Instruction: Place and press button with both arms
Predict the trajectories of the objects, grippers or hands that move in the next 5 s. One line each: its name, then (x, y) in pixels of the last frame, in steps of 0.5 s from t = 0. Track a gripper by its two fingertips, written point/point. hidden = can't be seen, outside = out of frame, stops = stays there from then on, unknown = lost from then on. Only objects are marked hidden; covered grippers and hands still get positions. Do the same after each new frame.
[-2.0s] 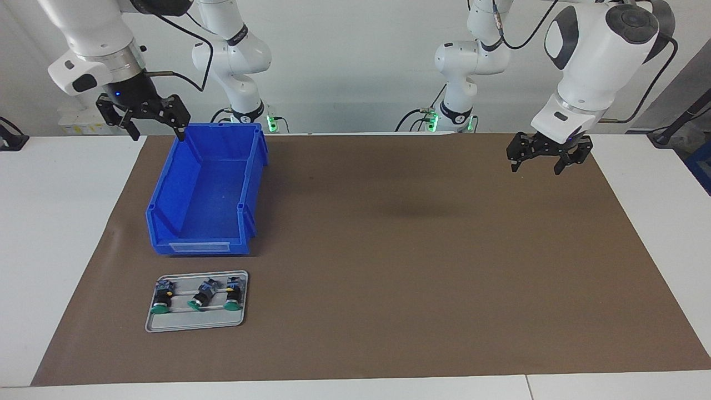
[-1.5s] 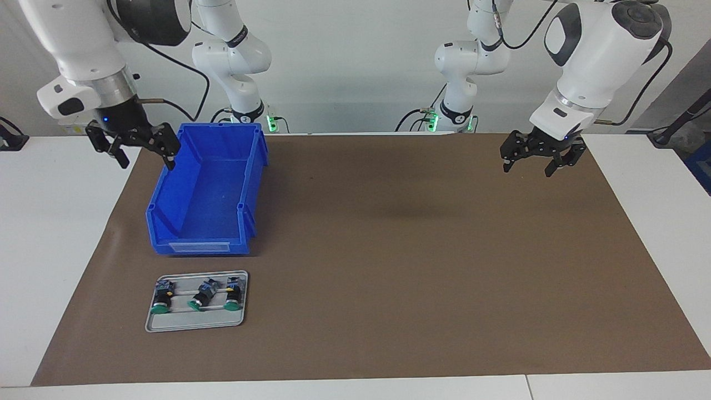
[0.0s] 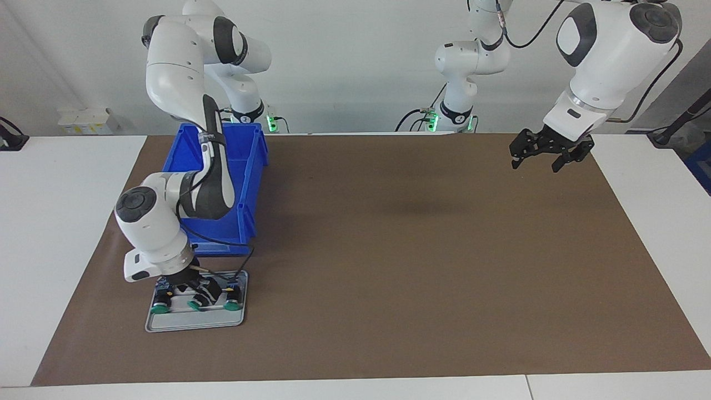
green-capped push button: (203, 293) (202, 294) (194, 295) (195, 289) (259, 261) (345, 235) (383, 227) (397, 224) stops
robot's left gripper: (517, 165)/(555, 168) (519, 165)/(557, 167) (519, 165)/(557, 167) (519, 165)/(557, 167) (519, 165)/(557, 167) (519, 165)/(557, 167) (519, 165)/(557, 167) (519, 165)/(557, 167) (519, 165)/(556, 167) (515, 165)/(553, 168) (497, 172)/(536, 179)
robot's right gripper: (185, 290)/(213, 301) (188, 282)/(213, 293) (195, 286)/(204, 290) (181, 279)/(191, 283) (245, 253)/(251, 263) (355, 227)/(357, 237) (396, 226)/(397, 235) (404, 220)/(405, 228) (404, 220)/(405, 228) (404, 208)/(408, 230) (353, 201)/(367, 224)

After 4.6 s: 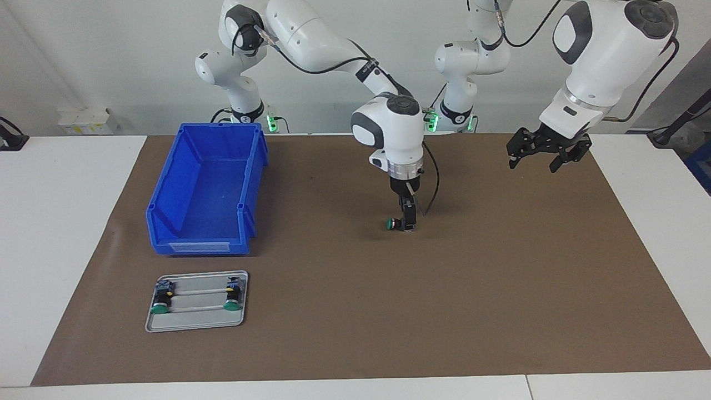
robot's left gripper: (515, 165)/(553, 168) (490, 174)/(529, 184) (438, 173)/(467, 195) (412, 185)/(432, 210) (397, 204)/(412, 229) (393, 215)/(405, 239) (392, 216)/(403, 238) (390, 218)/(400, 239) (385, 217)/(395, 238) (386, 219)/(393, 236) (387, 222)/(392, 232)
robot's right gripper: (403, 207)/(408, 229) (335, 202)/(352, 224) (223, 213)/(252, 229) (151, 163)/(188, 173) (133, 141)/(175, 143) (141, 150)/(182, 152) (142, 142)/(183, 145) stops

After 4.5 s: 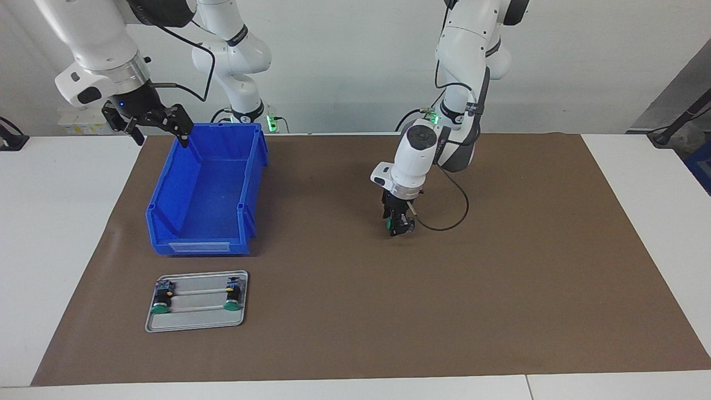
green-capped push button: (400, 224) (402, 224) (403, 224) (411, 226) (428, 231) (428, 226) (420, 217) (411, 208) (407, 204) stops
robot's left gripper: (386, 219)/(393, 236) (387, 222)/(392, 232) (387, 224)/(392, 233) (397, 227)/(403, 238) (417, 230)/(424, 242) (421, 222)/(427, 235) (409, 214)/(414, 226) (400, 201)/(404, 213) (398, 199)/(402, 211) stops

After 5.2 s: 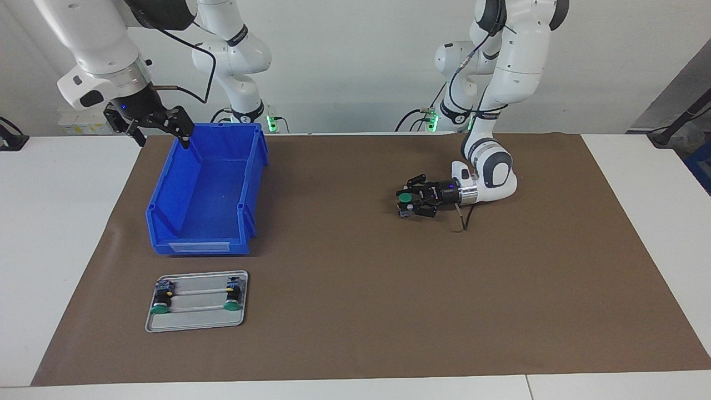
robot's left gripper: (397, 196)/(400, 207) (397, 195)/(400, 207) (399, 188)/(406, 213) (403, 189)/(411, 214) (435, 194)/(446, 220) (483, 199)/(493, 232) (485, 181)/(494, 218) (440, 167)/(464, 196) (406, 174)/(437, 186) (418, 189)/(420, 189) (411, 197)/(411, 197)

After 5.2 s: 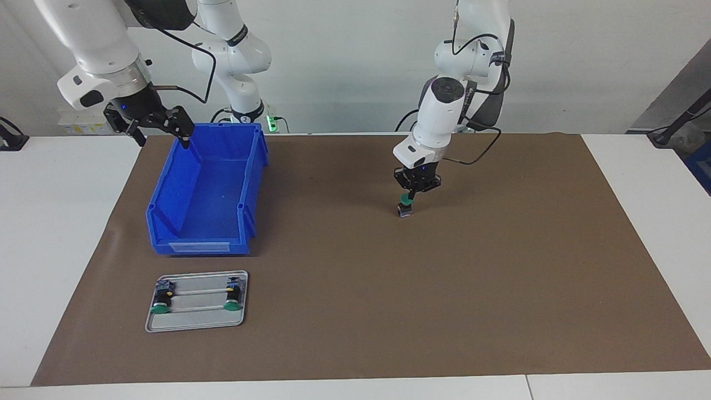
robot's left gripper: (410, 198)/(410, 198) (408, 200)/(408, 201) (408, 202)/(408, 203) (418, 192)/(418, 192) (486, 190)/(486, 190) (512, 167)/(525, 168) (494, 167)/(532, 170) (488, 169)/(525, 171) (480, 173)/(516, 171) stops
robot's right gripper: (144, 143)/(185, 146) (144, 143)/(185, 146) (144, 143)/(185, 146) (144, 143)/(185, 146) (145, 143)/(186, 145) (191, 153)/(233, 151) (311, 176)/(348, 172) (378, 197)/(411, 190) (392, 202)/(420, 193) (393, 210)/(420, 202) (395, 215)/(413, 208)

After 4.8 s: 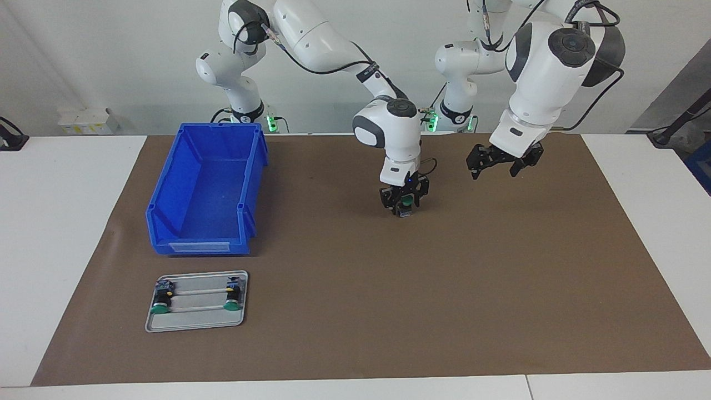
green-capped push button: (405, 206) (404, 207) (388, 208) (318, 211) (246, 214) (200, 216) (208, 216) (213, 216) stops
robot's left gripper: (477, 176)/(512, 173) (479, 177)/(515, 174) (482, 177)/(518, 174) (487, 178)/(522, 175) (489, 178)/(525, 174) (490, 178)/(525, 174) (490, 177)/(526, 173) (490, 177)/(526, 173) (496, 178)/(531, 174) (506, 173)/(542, 170) (518, 170)/(554, 167)
robot's right gripper: (394, 214)/(417, 206) (398, 215)/(410, 211) (383, 215)/(397, 212) (297, 214)/(315, 212) (206, 222)/(224, 221) (197, 221)/(212, 219) (205, 221)/(220, 219) (202, 223)/(223, 220) (180, 213)/(214, 212) (150, 181)/(189, 181) (146, 140)/(184, 143)

